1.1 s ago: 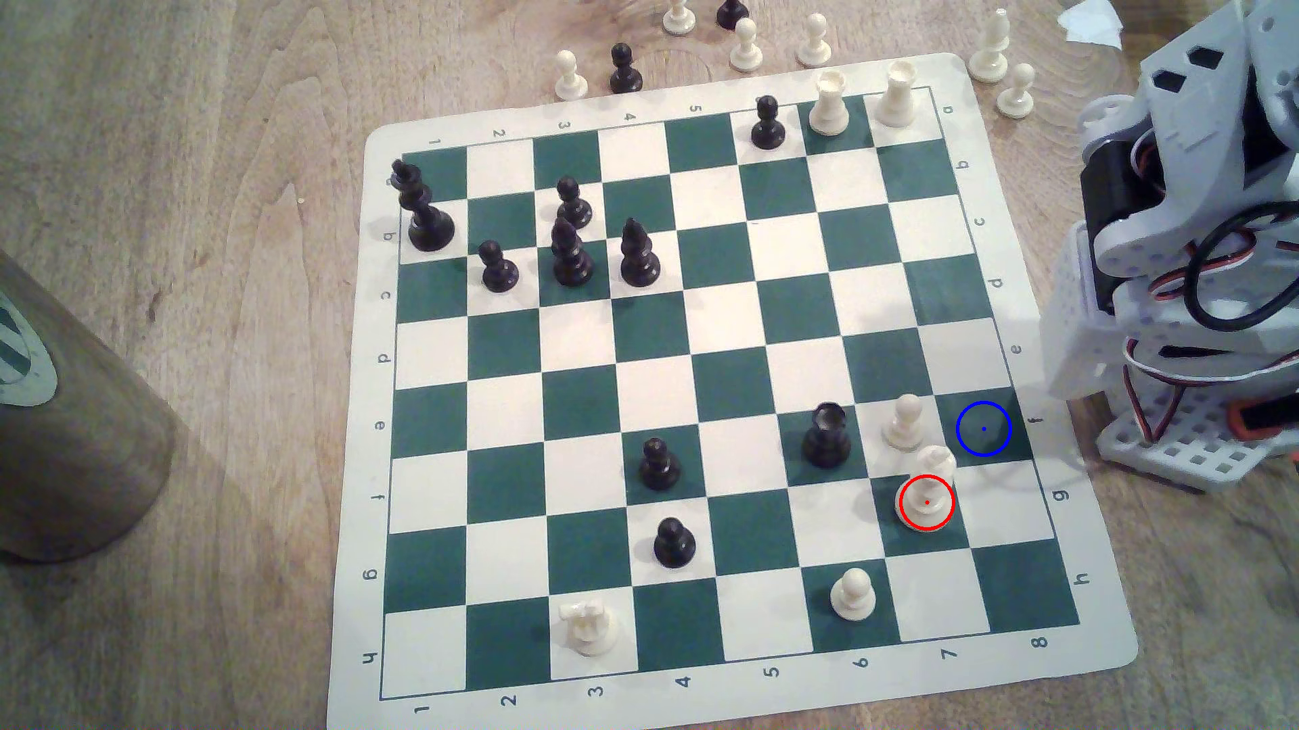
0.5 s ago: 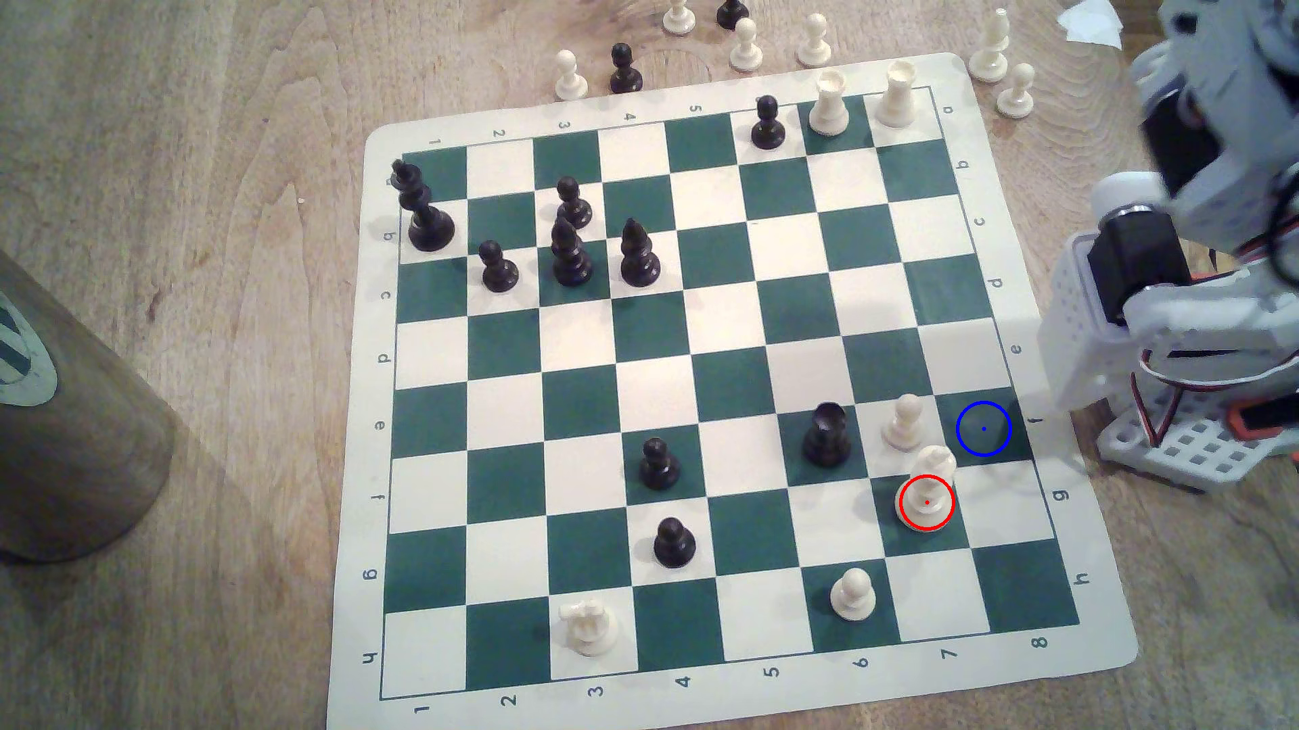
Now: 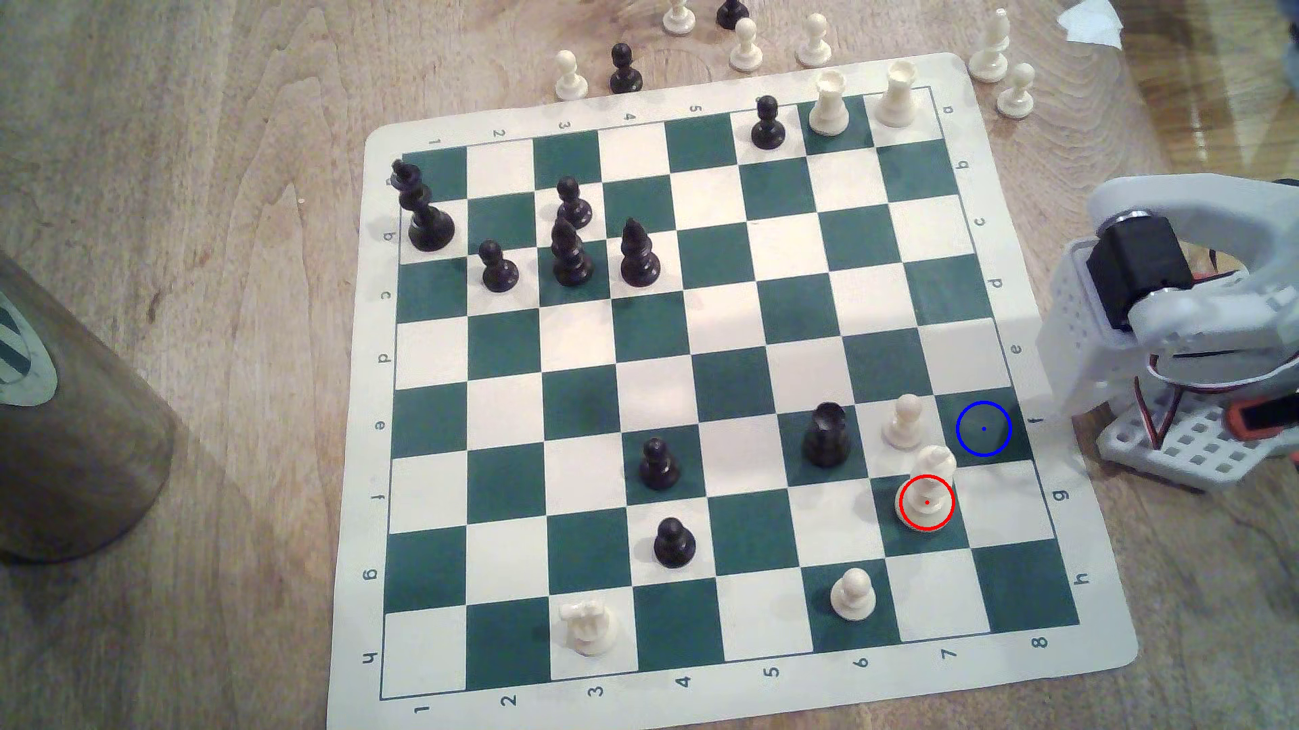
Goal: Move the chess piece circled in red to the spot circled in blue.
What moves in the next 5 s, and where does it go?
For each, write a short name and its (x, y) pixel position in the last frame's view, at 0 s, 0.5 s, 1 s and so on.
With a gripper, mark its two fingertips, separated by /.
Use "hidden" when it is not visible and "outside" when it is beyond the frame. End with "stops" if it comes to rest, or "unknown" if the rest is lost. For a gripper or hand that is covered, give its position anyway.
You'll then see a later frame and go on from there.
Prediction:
white chess king: (928, 489) (928, 489) (928, 489) (928, 489) (928, 489) (928, 489) (928, 489) (928, 489) (928, 482) (929, 471) (977, 418)
gripper: outside (946, 72)/(946, 73) (1008, 319)/(1010, 322) (1003, 390)/(1019, 406) (1015, 406)/(1059, 449) (961, 450)/(1003, 496) (941, 463)/(976, 505) (911, 470)/(942, 510) (913, 473)/(929, 494) (920, 475)/(931, 487) (960, 396)/(970, 409)

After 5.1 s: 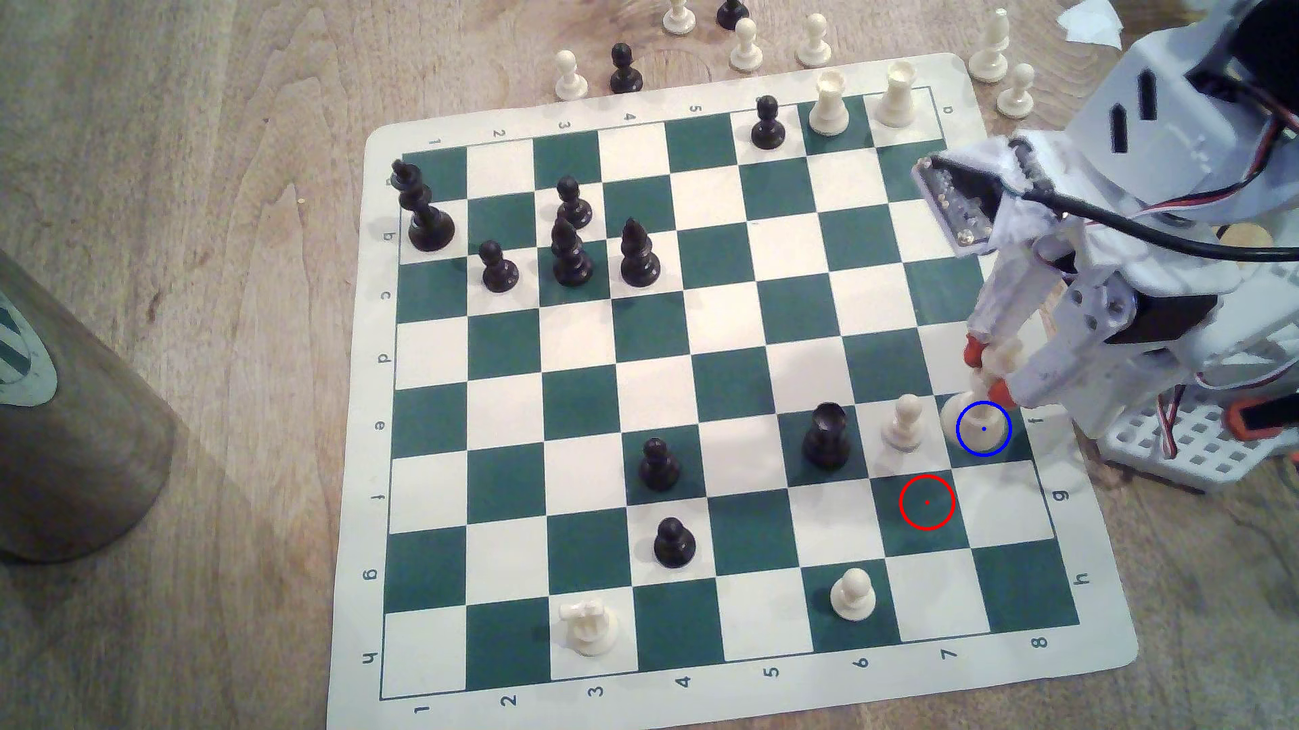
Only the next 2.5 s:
gripper: (977, 383)/(987, 396) (982, 351)/(990, 365) (969, 367)/(976, 379) (961, 377)/(967, 390) (967, 386)/(974, 399) (963, 391)/(970, 404)

